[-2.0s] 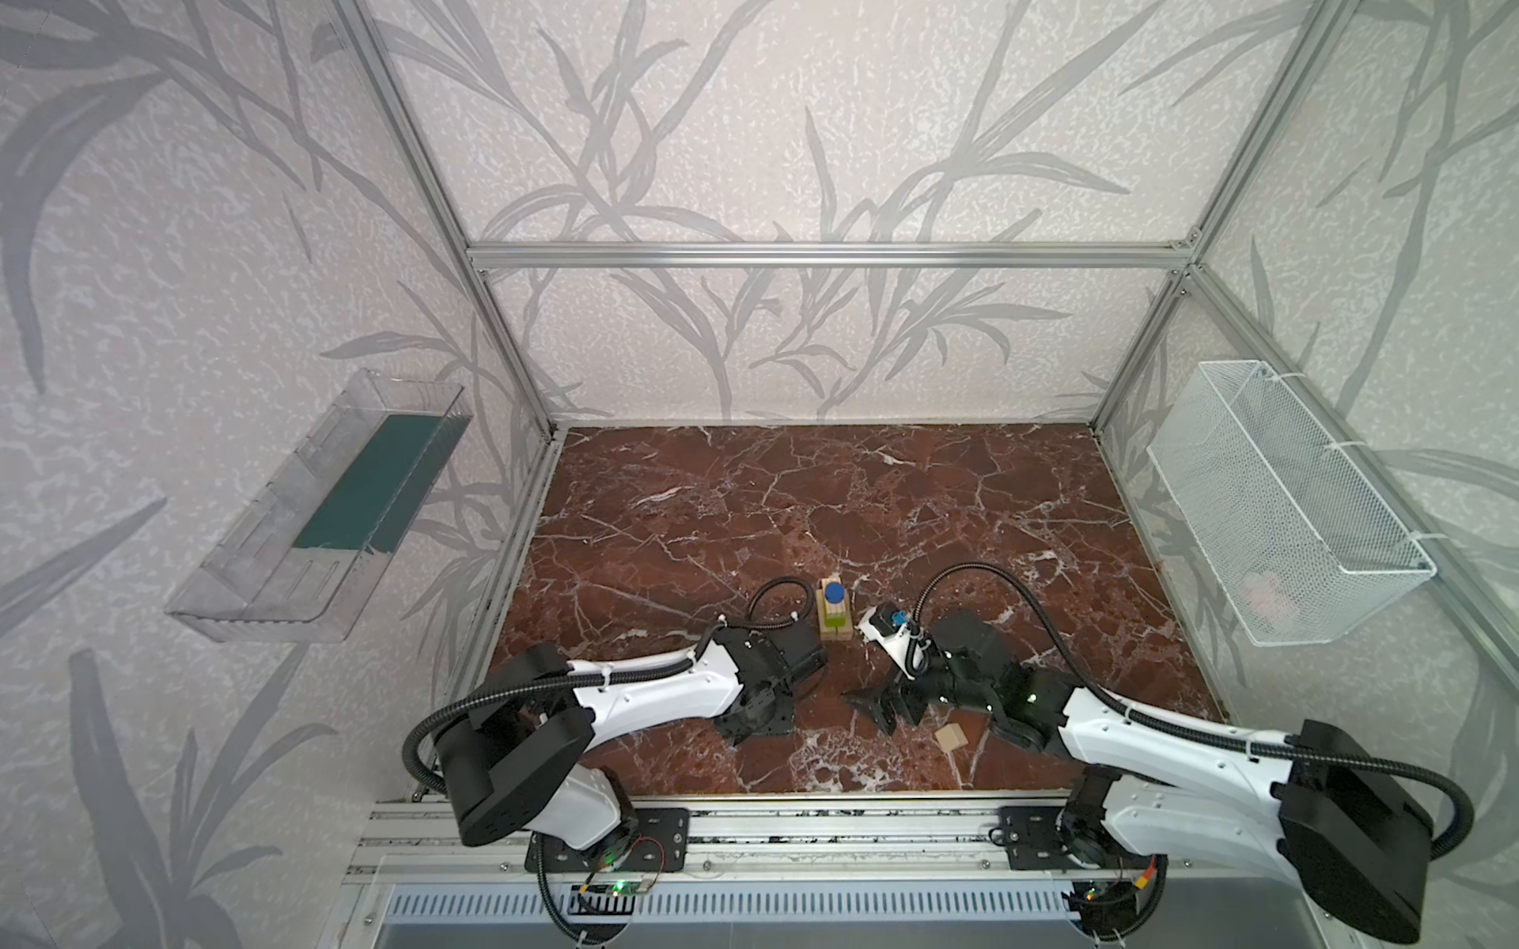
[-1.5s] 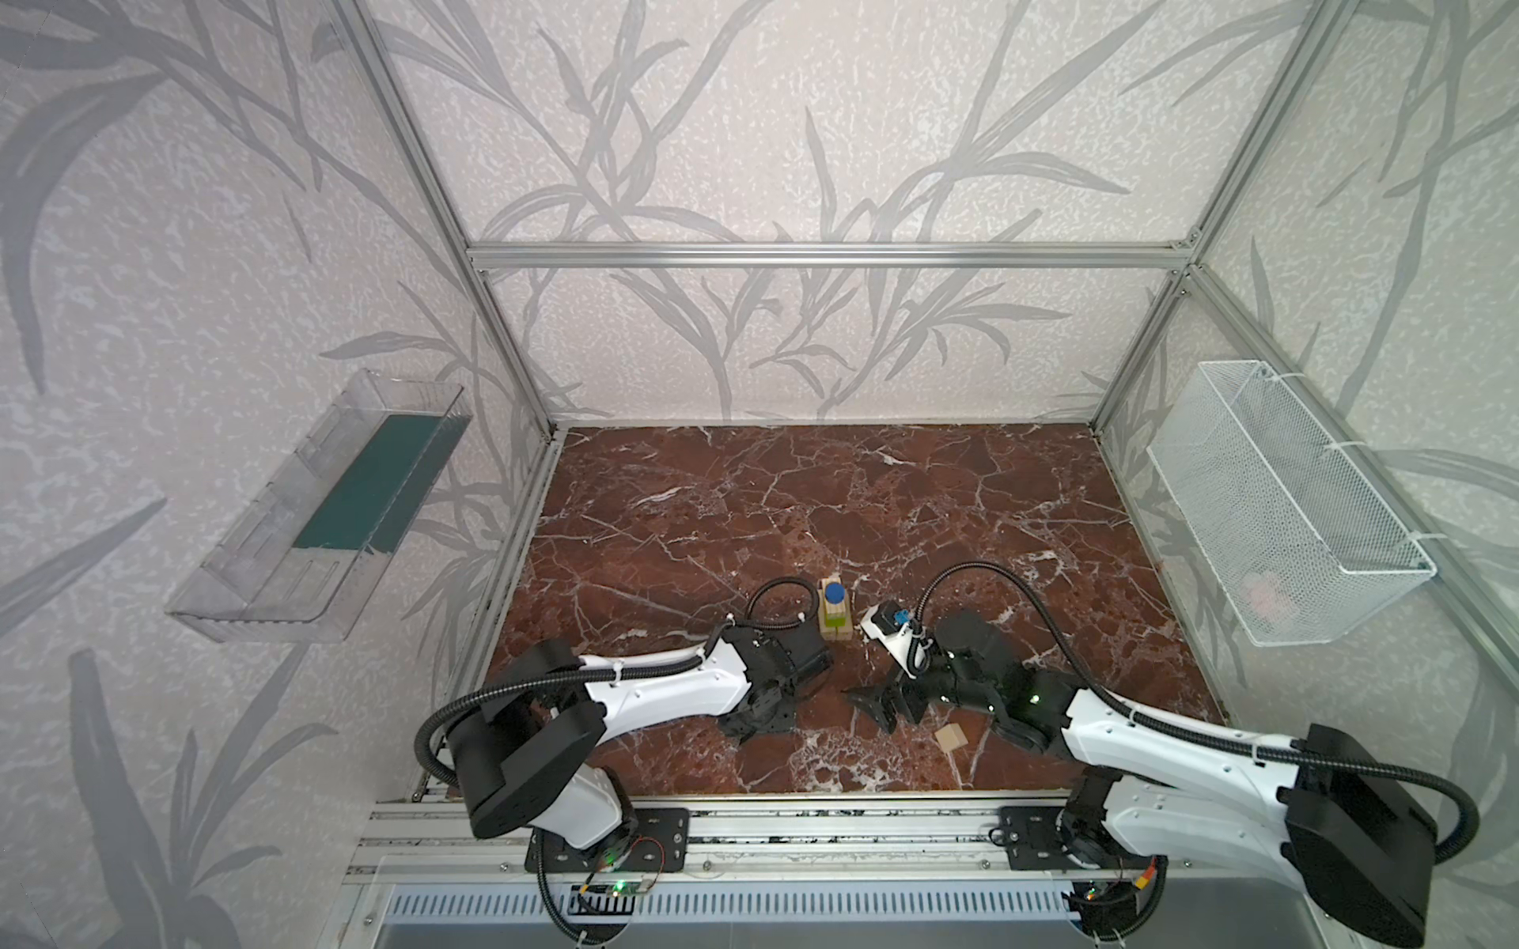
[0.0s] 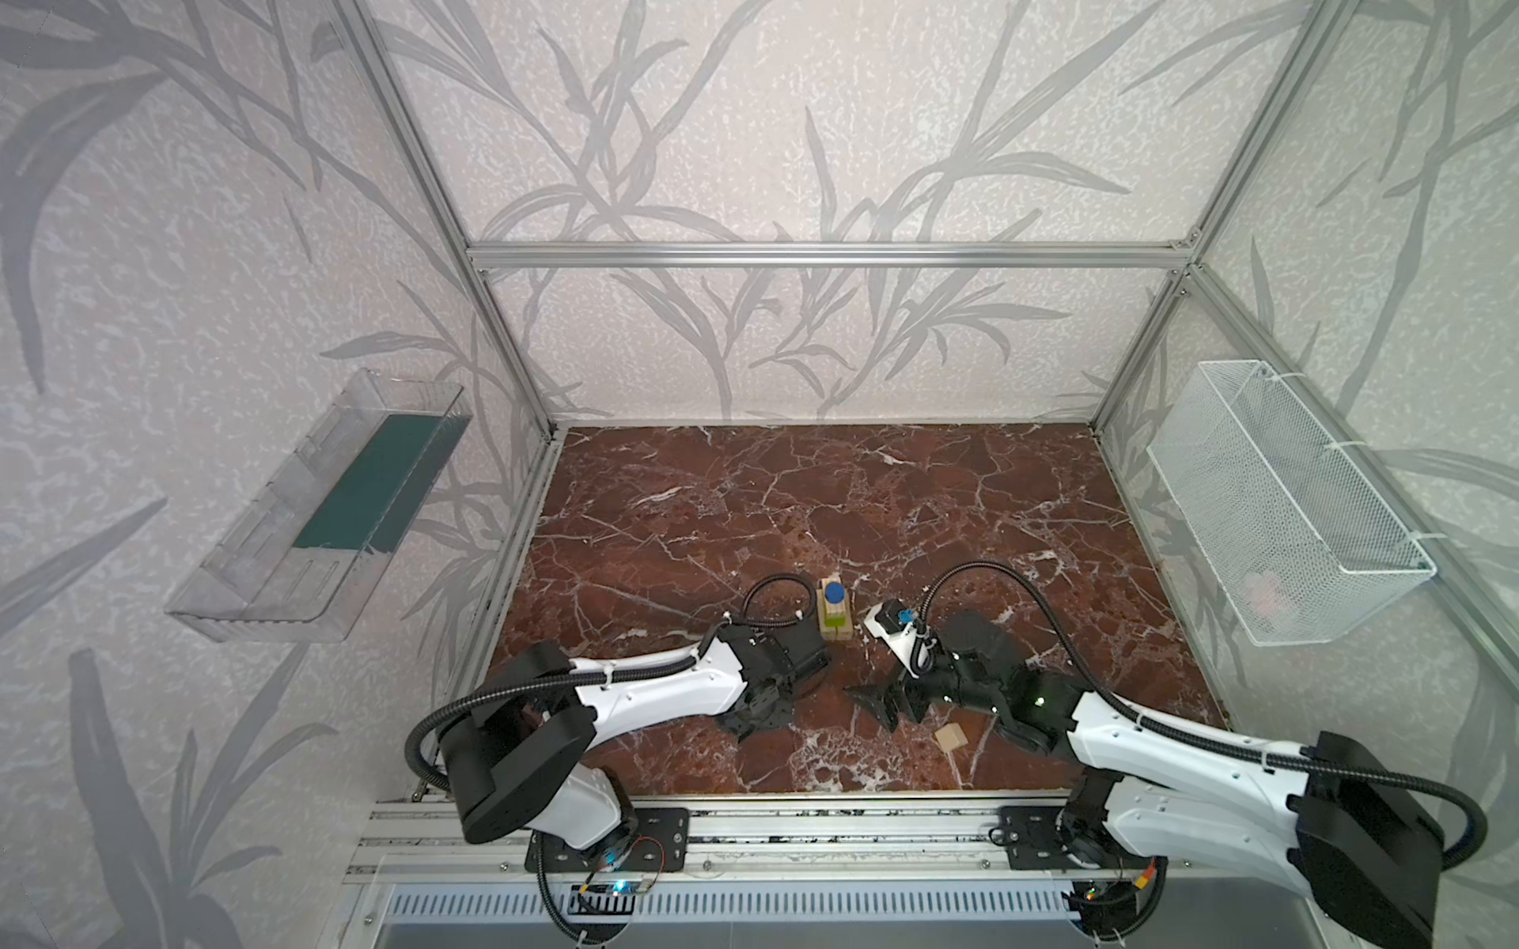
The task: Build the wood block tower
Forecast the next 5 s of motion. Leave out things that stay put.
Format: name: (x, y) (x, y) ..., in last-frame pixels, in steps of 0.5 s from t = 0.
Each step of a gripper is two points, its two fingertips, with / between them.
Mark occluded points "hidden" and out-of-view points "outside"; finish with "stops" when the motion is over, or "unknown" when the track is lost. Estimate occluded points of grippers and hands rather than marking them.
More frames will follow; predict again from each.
robot's left gripper: (748, 716)/(764, 715) (761, 686)/(778, 686) (811, 623)/(827, 623) (836, 582)/(851, 581) stops
robot's right gripper: (844, 693)/(875, 641) (856, 676)/(890, 629) (874, 634)/(915, 602) stops

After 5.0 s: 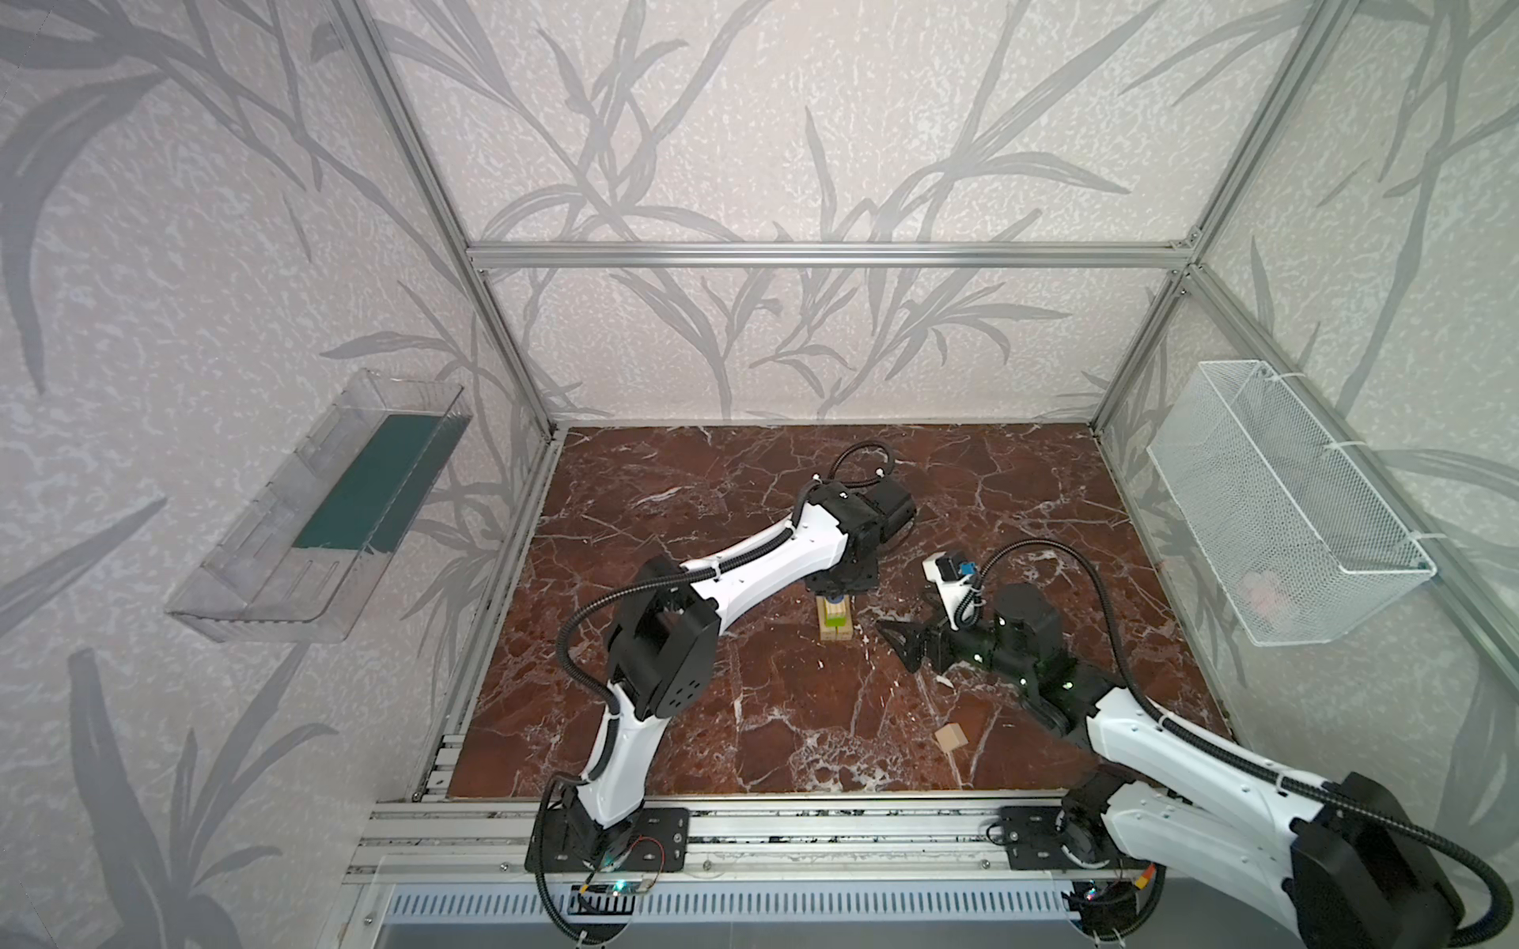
robot's left gripper: (828, 586)/(848, 585) (823, 585)/(852, 585) (799, 572)/(843, 571) (768, 603)/(823, 612) (762, 622)/(821, 640) (754, 630)/(812, 648) stops
robot's right gripper: (878, 624)/(918, 593) (878, 624)/(918, 593) (892, 617)/(940, 598) (924, 635)/(980, 631) (925, 703)/(985, 702) (921, 752)/(984, 756) (897, 739)/(957, 746) (876, 728)/(937, 726) (902, 739)/(945, 729) stops

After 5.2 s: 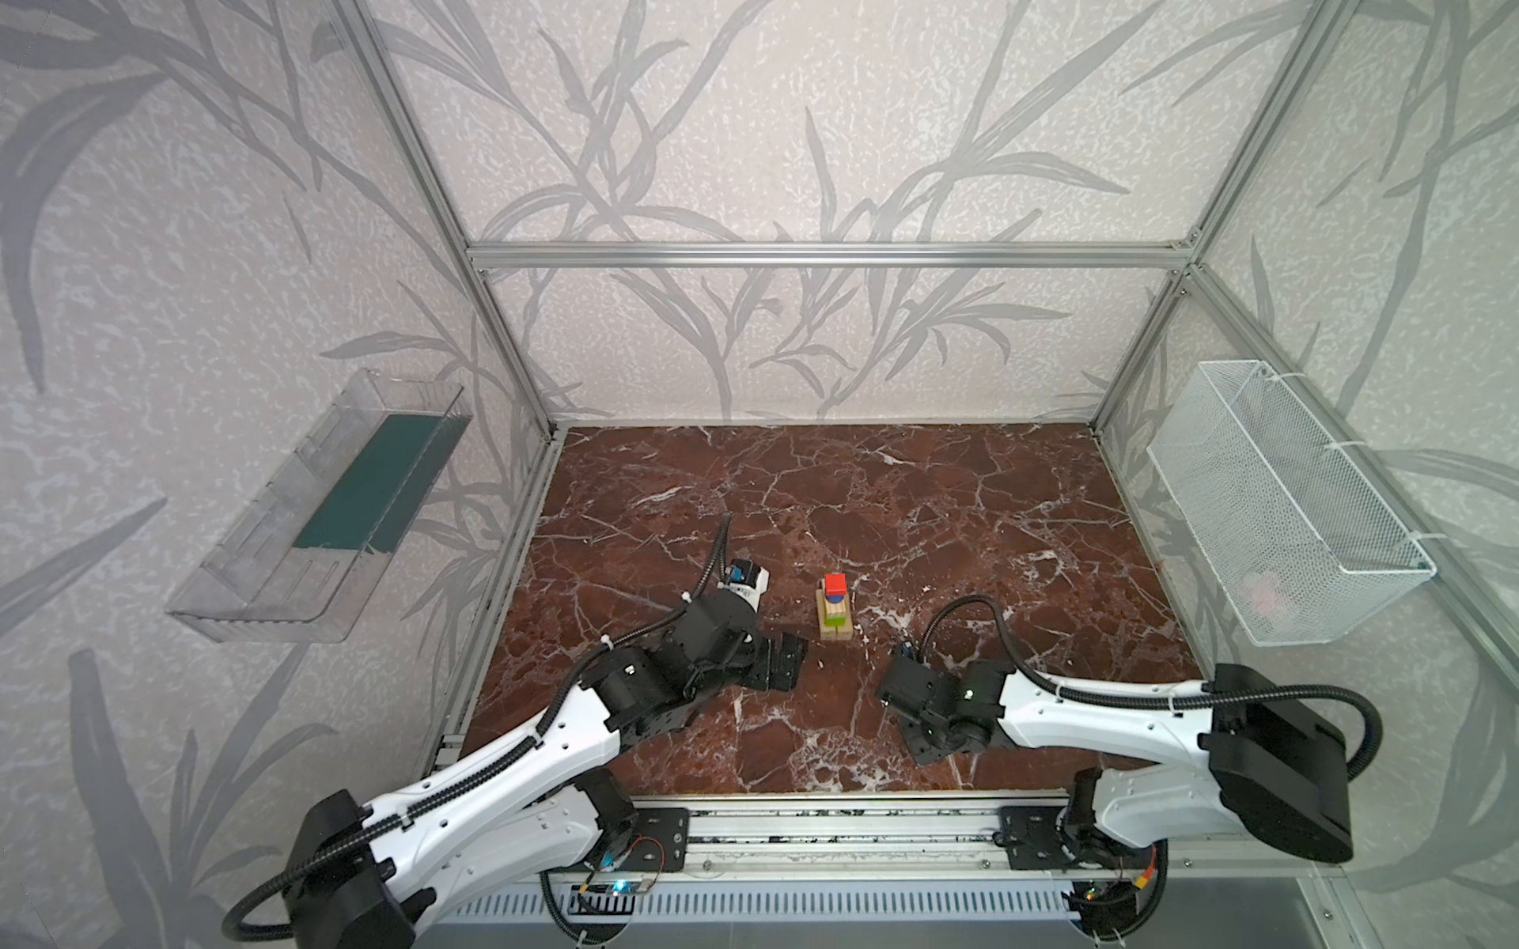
robot's left gripper: (747, 632)/(806, 645) (748, 632)/(807, 645) (744, 634)/(804, 646) (718, 637)/(780, 643) (702, 645)/(765, 651) stops
robot's right gripper: (912, 739)/(937, 727) (914, 736)/(933, 727) (921, 699)/(940, 692) (884, 628)/(901, 617) (833, 599)/(841, 582) (837, 590)/(838, 571) stops

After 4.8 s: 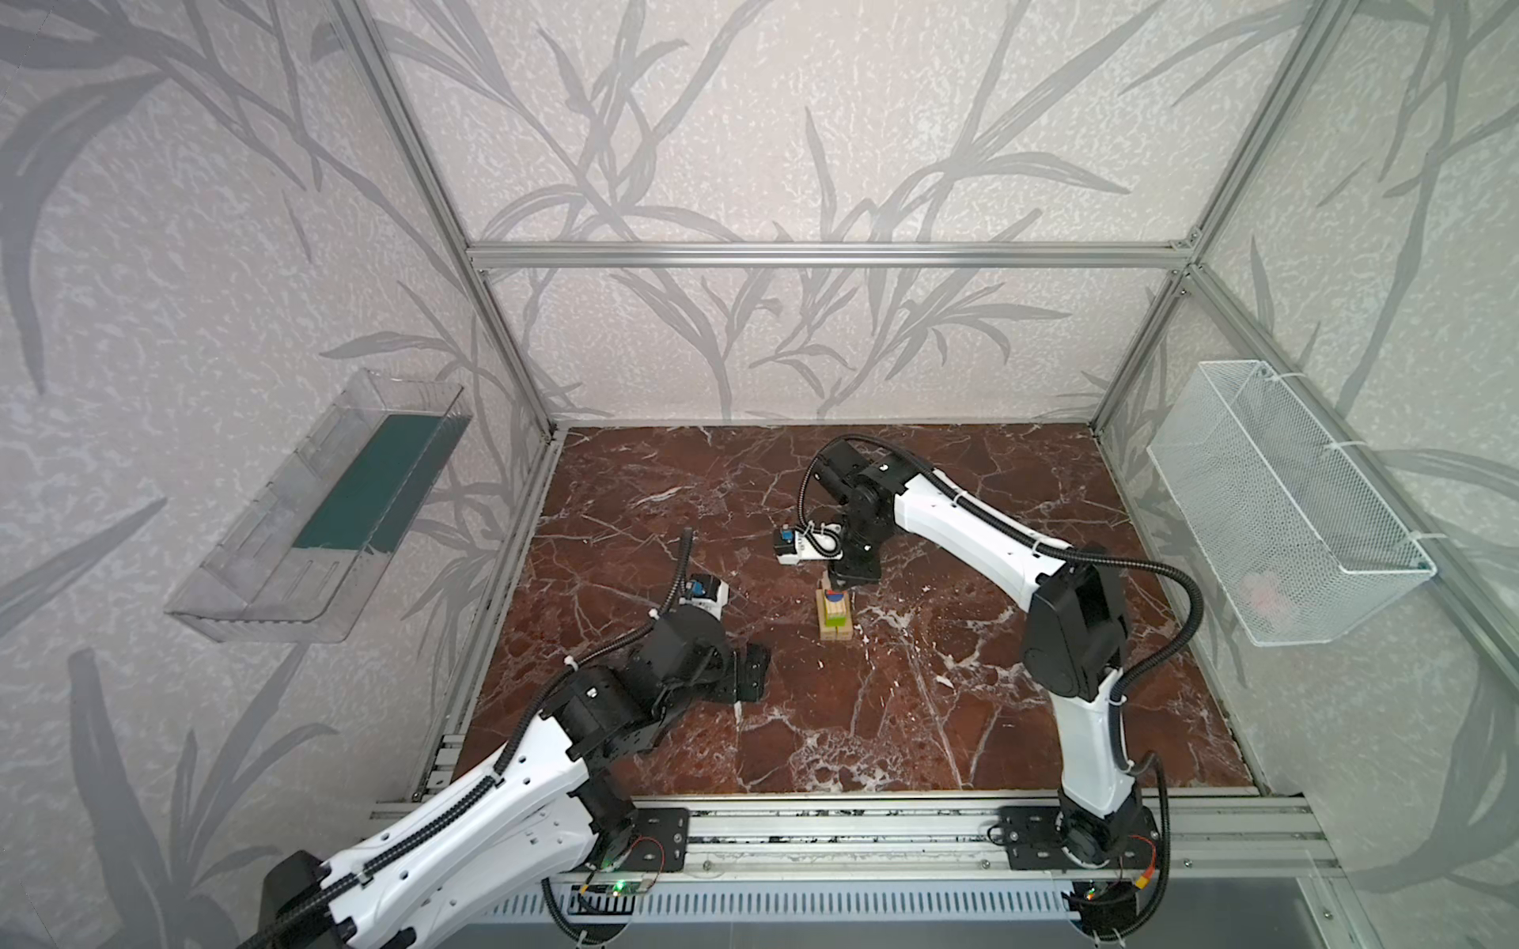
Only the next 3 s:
robot's left gripper: (707, 647)/(769, 654) (707, 647)/(768, 654) (706, 647)/(767, 653) (705, 646)/(766, 653) (666, 603)/(730, 594) (571, 578)/(634, 561) (596, 565)/(656, 557)
robot's right gripper: (835, 591)/(834, 573) (835, 593)/(833, 569) (834, 596)/(832, 566) (832, 579)/(832, 545) (897, 560)/(936, 530) (980, 565)/(1040, 561) (964, 573)/(1020, 562)

